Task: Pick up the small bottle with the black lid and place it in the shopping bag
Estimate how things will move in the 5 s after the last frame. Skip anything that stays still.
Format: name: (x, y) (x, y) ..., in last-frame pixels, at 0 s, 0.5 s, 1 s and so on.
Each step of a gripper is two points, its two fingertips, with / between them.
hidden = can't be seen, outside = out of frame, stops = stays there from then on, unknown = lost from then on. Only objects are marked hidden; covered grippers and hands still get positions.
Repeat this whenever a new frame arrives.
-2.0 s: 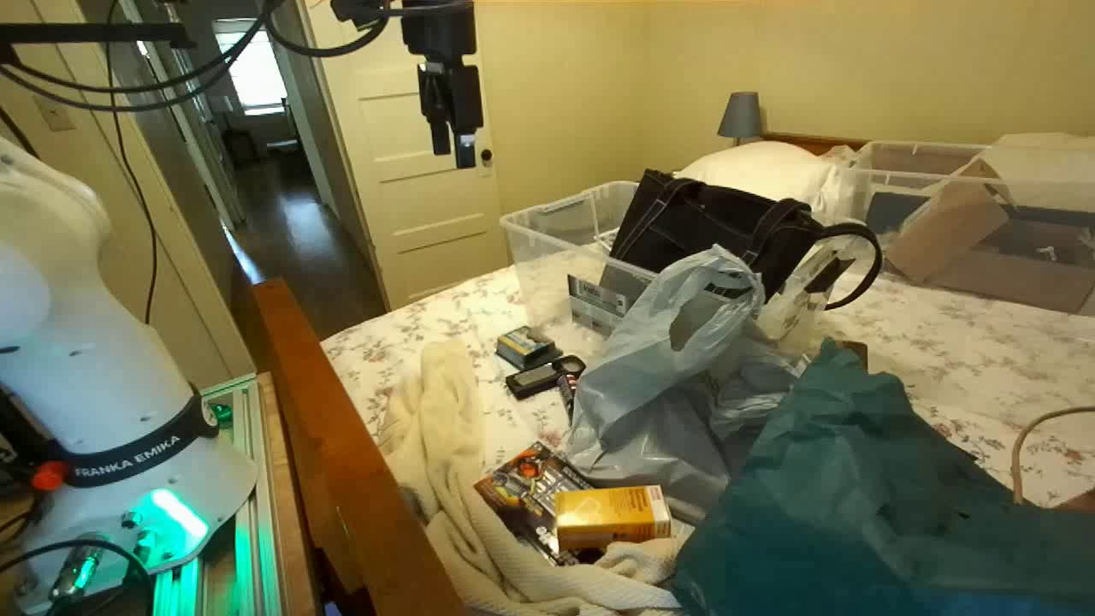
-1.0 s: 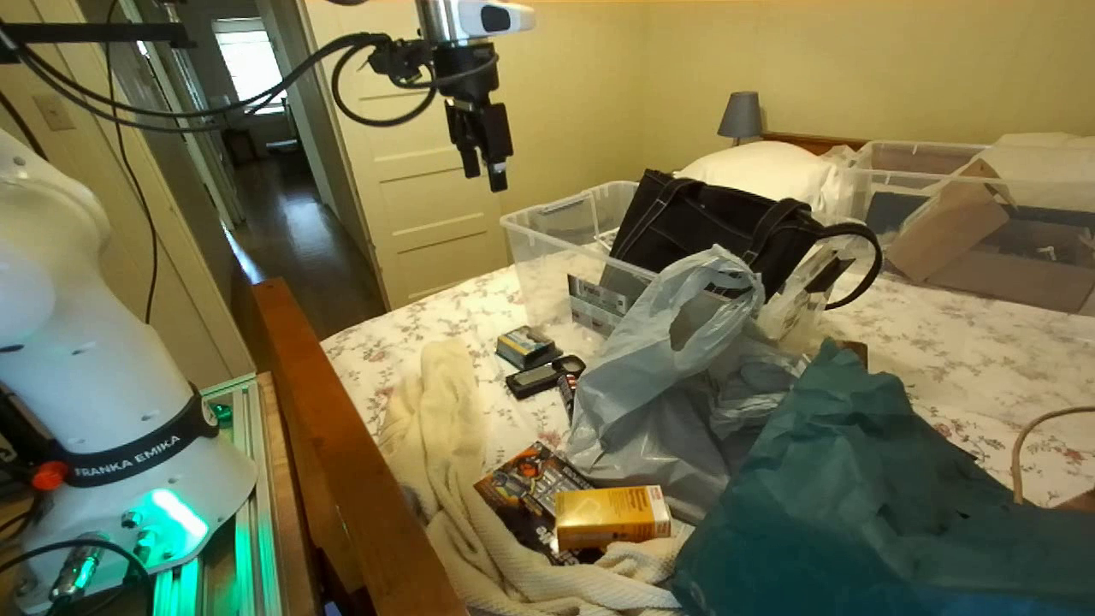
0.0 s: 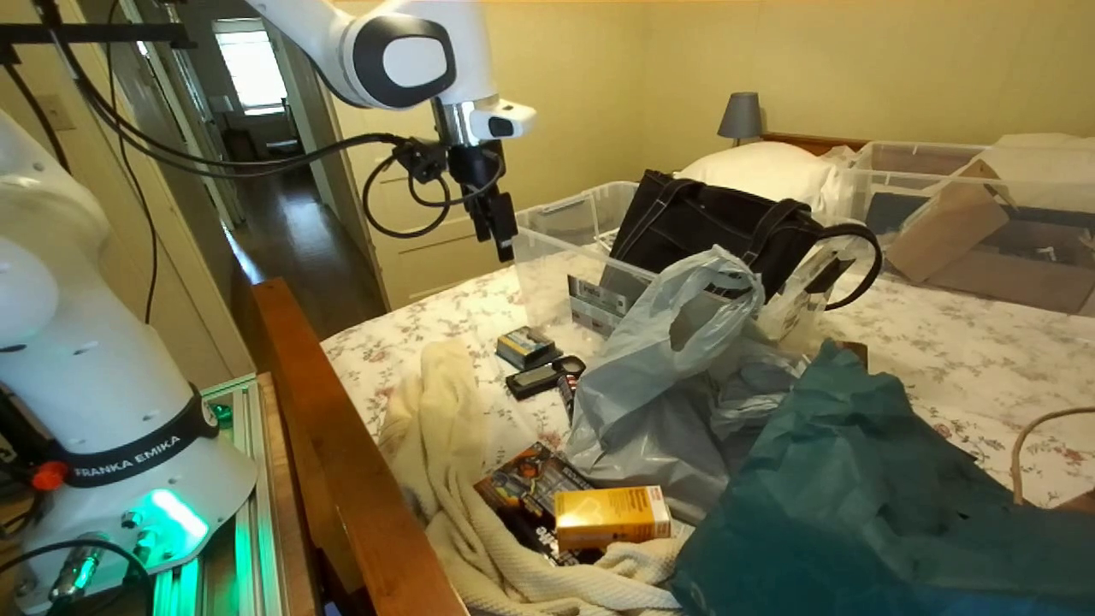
small dark bottle with black lid: (571, 399) (571, 399) (571, 399) (571, 399) (571, 399) (571, 399) (571, 399) (571, 399) (571, 399) (572, 402) (550, 405)
gripper: (507, 259)/(487, 241) (502, 287)/(489, 264) (500, 340)/(501, 308) (516, 366)/(532, 331) (513, 379)/(541, 348) (519, 383)/(552, 355) (524, 393)/(560, 367) (544, 402)/(580, 379) (560, 408)/(580, 396) (559, 405)/(576, 395) (532, 403)/(548, 395)

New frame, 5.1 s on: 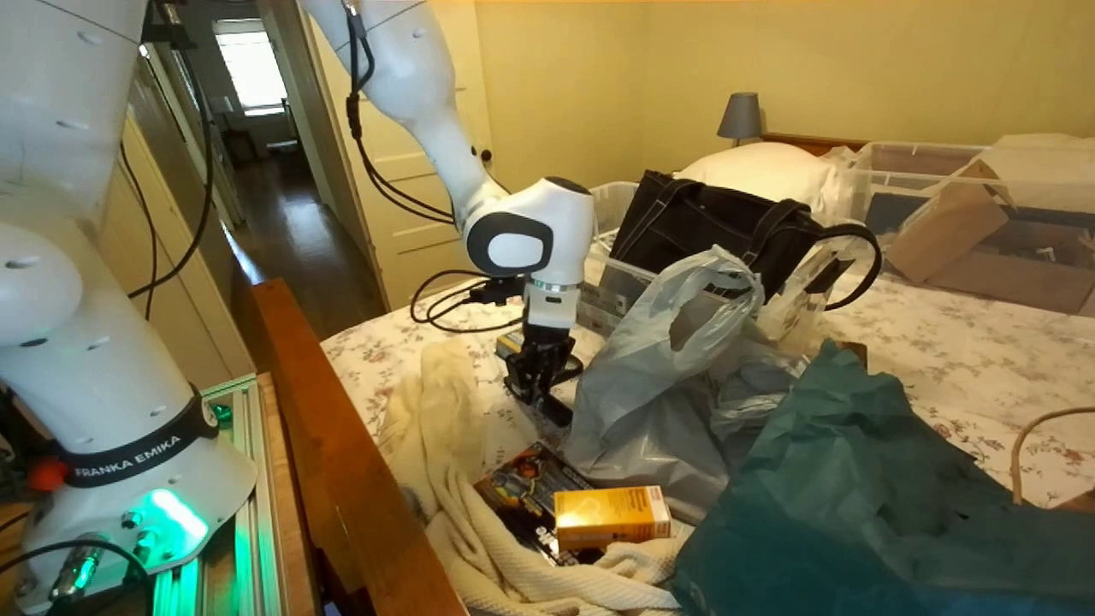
small dark bottle with black lid: (547, 406) (534, 383) (538, 343) (564, 291) (594, 256) (613, 238) (629, 212) (645, 186) (652, 182) (655, 187) (668, 189)
gripper: (528, 402)/(544, 394) (514, 386)/(529, 377) (518, 354)/(533, 344) (549, 301)/(562, 290) (586, 265)/(588, 258) (603, 257)/(599, 252) (614, 230)/(607, 227) (644, 193)/(631, 193) (657, 192)/(642, 192) (658, 194)/(643, 194) (666, 195)/(651, 194)

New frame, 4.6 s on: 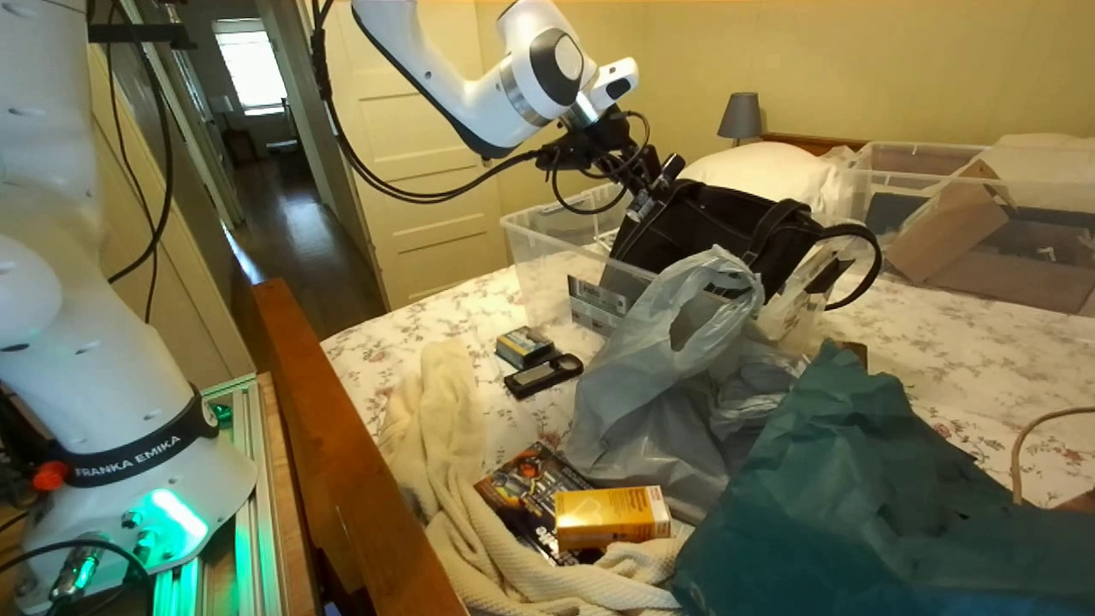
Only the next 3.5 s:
small dark bottle with black lid: (655, 188) (671, 189) (684, 190) hidden hidden hidden hidden hidden
gripper: (658, 196)/(643, 196) (671, 194)/(656, 194) (688, 201)/(673, 200) (703, 206)/(688, 204) (707, 213)/(693, 211) (714, 206)/(685, 203) (706, 205)/(675, 201) (678, 219)/(648, 215)

